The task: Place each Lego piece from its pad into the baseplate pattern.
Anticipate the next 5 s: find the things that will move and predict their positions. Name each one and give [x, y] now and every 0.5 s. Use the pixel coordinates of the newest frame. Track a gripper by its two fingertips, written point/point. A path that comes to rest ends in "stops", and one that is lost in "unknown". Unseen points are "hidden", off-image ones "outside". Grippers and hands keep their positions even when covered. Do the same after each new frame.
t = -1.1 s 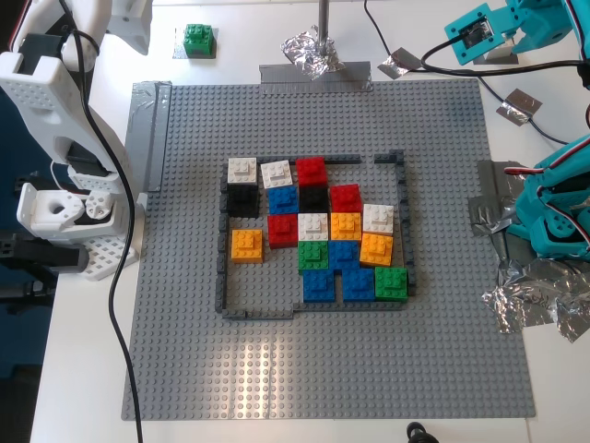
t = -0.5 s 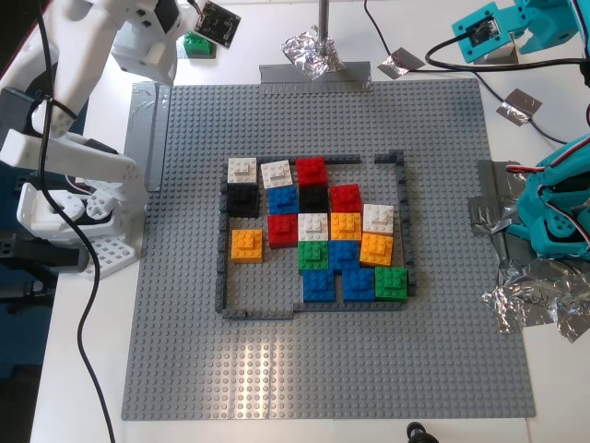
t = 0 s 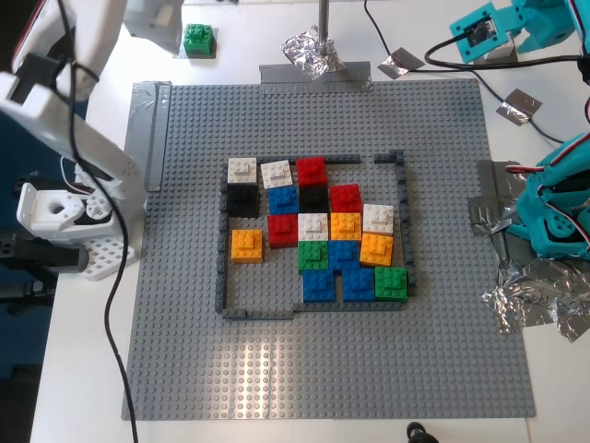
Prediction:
green Lego piece: [198, 40] [198, 40] [198, 40] [198, 40] [198, 40] [199, 38] [198, 36] [194, 53] [189, 76] [213, 149] [245, 234]
white Lego piece: [496, 42] [496, 42] [496, 42] [496, 42] [496, 44] [496, 42] [488, 43] hidden hidden hidden [364, 155]
left gripper: [175, 54]/[179, 44] [169, 35]/[171, 21] [183, 29]/[186, 12] [199, 36]/[202, 19] [197, 37]/[200, 28] [197, 34]/[200, 26] [197, 34]/[199, 25] [189, 52]/[197, 42] [181, 75]/[194, 62] [204, 146]/[219, 137] [236, 230]/[251, 226]
right gripper: [516, 52]/[511, 39] [513, 41]/[505, 20] [509, 39]/[501, 18] [505, 42]/[499, 23] [501, 43]/[497, 30] [500, 42]/[496, 30] [492, 44]/[487, 31] [466, 47]/[459, 35] [436, 49]/[427, 39] [408, 88]/[398, 80] [382, 135]/[369, 130]

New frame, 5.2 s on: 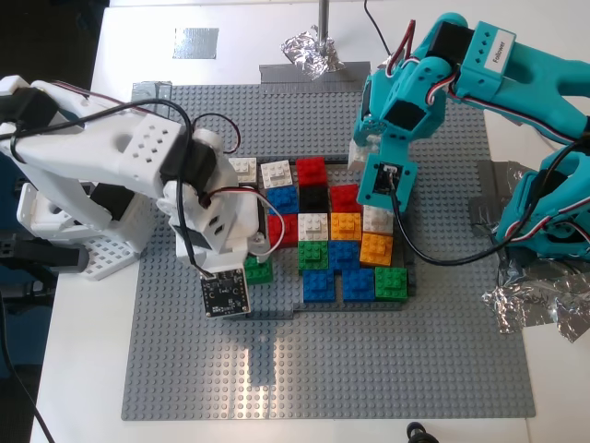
green Lego piece: [257, 269] [261, 275] [270, 269] [280, 263] stops
white Lego piece: [364, 155] [348, 160] hidden hidden [348, 170] stops
left gripper: [249, 264]/[264, 261] [254, 270]/[268, 267] [263, 264]/[278, 261] [272, 259]/[287, 256] [273, 258]/[288, 255] [272, 248]/[296, 245] [247, 169]/[266, 160] [184, 81]/[193, 69] [157, 42]/[162, 30] [141, 33]/[144, 22] [141, 57]/[144, 48]
right gripper: [372, 154]/[358, 150] [356, 159]/[342, 155] [352, 163]/[338, 159] [353, 167]/[339, 164] [355, 169]/[338, 167] [358, 151]/[338, 147] [404, 97]/[386, 85] [478, 57]/[468, 42] [504, 42]/[497, 27] [515, 36]/[509, 22] [524, 35]/[519, 18]

